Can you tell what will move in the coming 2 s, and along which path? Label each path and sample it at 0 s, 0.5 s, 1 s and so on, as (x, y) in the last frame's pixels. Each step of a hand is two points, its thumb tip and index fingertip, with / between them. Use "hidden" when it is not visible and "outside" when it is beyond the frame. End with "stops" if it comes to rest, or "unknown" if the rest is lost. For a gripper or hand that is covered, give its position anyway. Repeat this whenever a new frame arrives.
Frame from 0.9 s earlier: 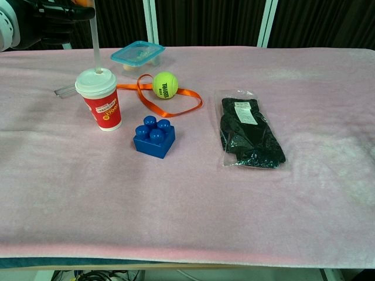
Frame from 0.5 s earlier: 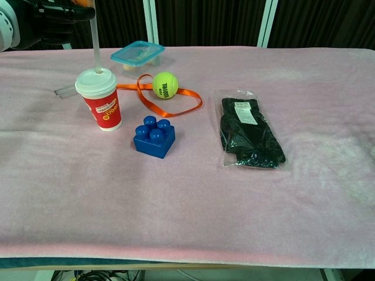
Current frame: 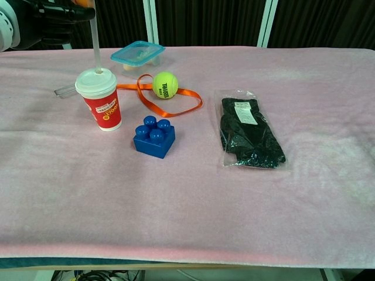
translucent plastic straw: (96, 40) (97, 42) (99, 56) (100, 70) (100, 79)
left robot hand: (91, 4)/(94, 13) (93, 4)/(95, 13) (95, 12)/(99, 22) (95, 16)/(100, 26) (91, 13)/(96, 24)

